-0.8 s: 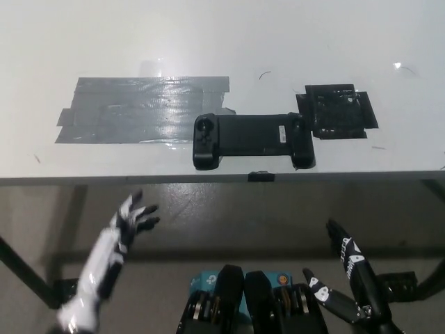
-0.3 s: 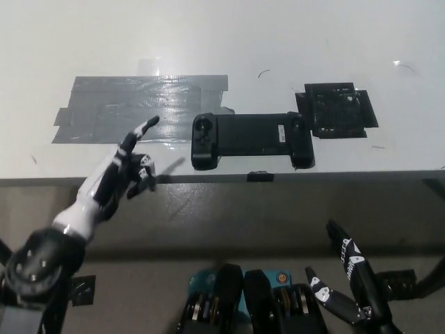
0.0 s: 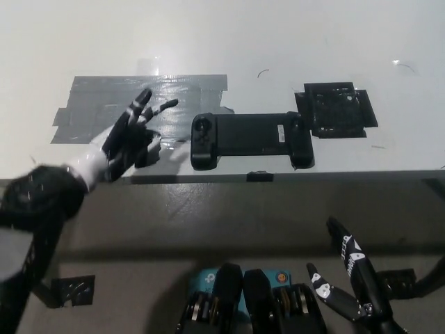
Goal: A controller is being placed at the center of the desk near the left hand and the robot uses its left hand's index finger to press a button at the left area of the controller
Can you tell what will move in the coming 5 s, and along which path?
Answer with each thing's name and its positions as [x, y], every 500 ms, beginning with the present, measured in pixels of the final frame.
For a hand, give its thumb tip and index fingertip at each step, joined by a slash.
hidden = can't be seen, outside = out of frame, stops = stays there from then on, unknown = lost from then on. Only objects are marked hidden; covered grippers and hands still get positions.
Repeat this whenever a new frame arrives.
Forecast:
left hand: [148, 90]/[177, 102] [195, 105]/[215, 133] [193, 105]/[211, 135] [191, 105]/[207, 136] [188, 104]/[205, 135] [187, 106]/[204, 137] [188, 109]/[203, 139] [190, 109]/[204, 139] [193, 111]/[206, 140] [196, 113]/[207, 140] [198, 115]/[208, 141]
right hand: [310, 265]/[330, 219] [313, 257]/[332, 205] [313, 257]/[332, 203] [312, 256]/[330, 200] [310, 254]/[328, 199] [309, 251]/[326, 196] [307, 248]/[323, 193] [306, 248]/[323, 193] [304, 244]/[322, 191] [303, 242]/[322, 190] [302, 240]/[322, 189]

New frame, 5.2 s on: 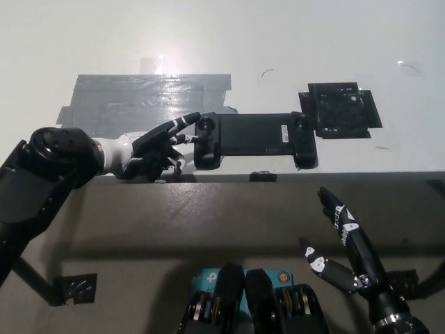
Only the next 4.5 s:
left hand: [199, 115]/[208, 141] [200, 82]/[215, 114] [195, 73]/[213, 106] [191, 91]/[207, 123] [194, 102]/[207, 133] [195, 103]/[208, 133] [193, 103]/[207, 133] [202, 122]/[216, 149] [177, 201]/[212, 206] [156, 261]/[189, 256]
right hand: [302, 239]/[321, 189] [303, 237]/[321, 188] [301, 235]/[319, 184] [299, 235]/[317, 184] [298, 237]/[315, 186] [298, 234]/[313, 185] [297, 234]/[312, 184] [296, 236]/[312, 186] [300, 262]/[314, 214] [303, 284]/[317, 241]

